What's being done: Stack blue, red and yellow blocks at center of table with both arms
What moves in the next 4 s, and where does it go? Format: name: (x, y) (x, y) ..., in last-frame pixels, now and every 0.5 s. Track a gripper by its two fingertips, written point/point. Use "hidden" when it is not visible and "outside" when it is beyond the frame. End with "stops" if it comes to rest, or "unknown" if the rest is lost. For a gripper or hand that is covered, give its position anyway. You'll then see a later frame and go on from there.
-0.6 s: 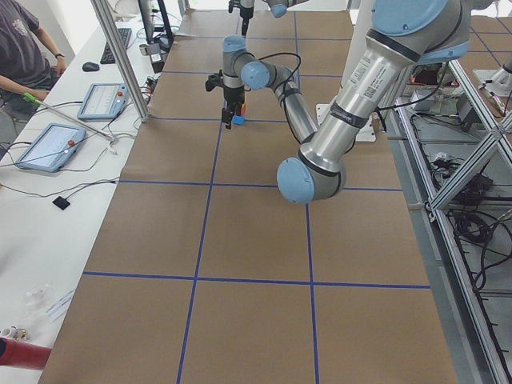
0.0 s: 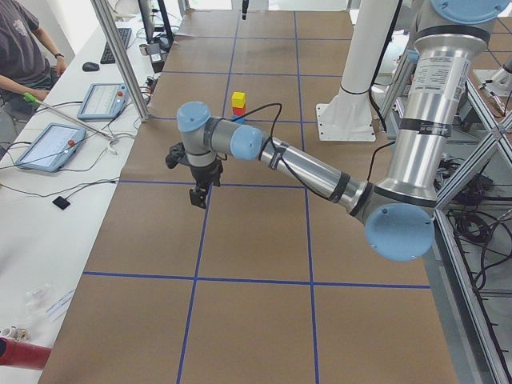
robot's left gripper: (201, 220)/(214, 198) (201, 244)/(212, 218) (204, 250)/(214, 224) (206, 255)/(215, 228) (205, 249)/(215, 223) (203, 243)/(214, 217) (205, 236)/(217, 211) (206, 230)/(218, 206) (205, 228)/(218, 203)

